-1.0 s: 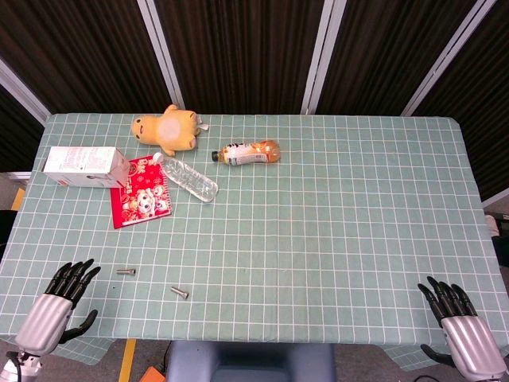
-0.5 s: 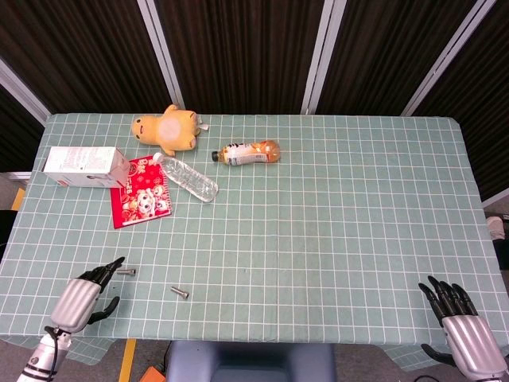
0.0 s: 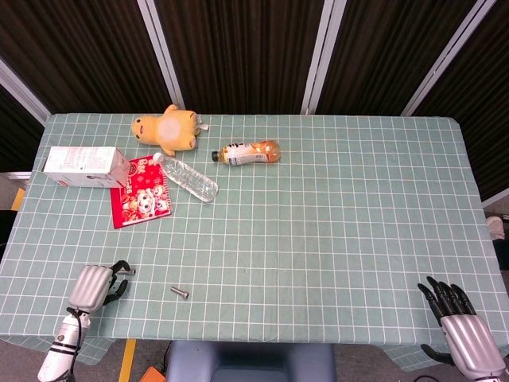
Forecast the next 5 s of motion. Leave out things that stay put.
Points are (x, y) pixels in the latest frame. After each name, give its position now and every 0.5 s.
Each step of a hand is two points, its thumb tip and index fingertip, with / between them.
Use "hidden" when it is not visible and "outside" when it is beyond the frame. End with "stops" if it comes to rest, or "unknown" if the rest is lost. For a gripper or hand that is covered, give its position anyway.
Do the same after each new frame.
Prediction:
silver metal bolt: (126, 272) (126, 272) (126, 272) (127, 270) (132, 269) (132, 273) (132, 276) (138, 277) (141, 279) hidden (142, 281)
left robot hand: (126, 282)/(128, 269) (123, 276)/(126, 265) (120, 275)/(121, 267) (119, 273)/(120, 267) (123, 272)/(124, 266) (124, 275)/(125, 268) (129, 277)/(130, 270) (134, 278)/(137, 271) (138, 280)/(141, 272) (141, 282)/(145, 270) (149, 296)/(158, 278)

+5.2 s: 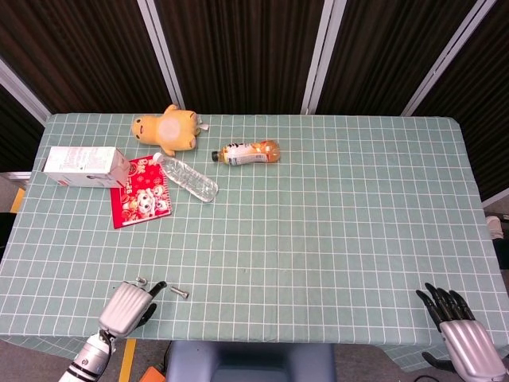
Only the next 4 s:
left robot hand: (154, 305)/(165, 284) (167, 299)/(173, 286) (169, 295)/(175, 283) (170, 296)/(174, 286) (170, 296)/(172, 290) (173, 298)/(175, 291) (177, 301)/(179, 293) (174, 301)/(184, 281) (126, 308)/(131, 271)

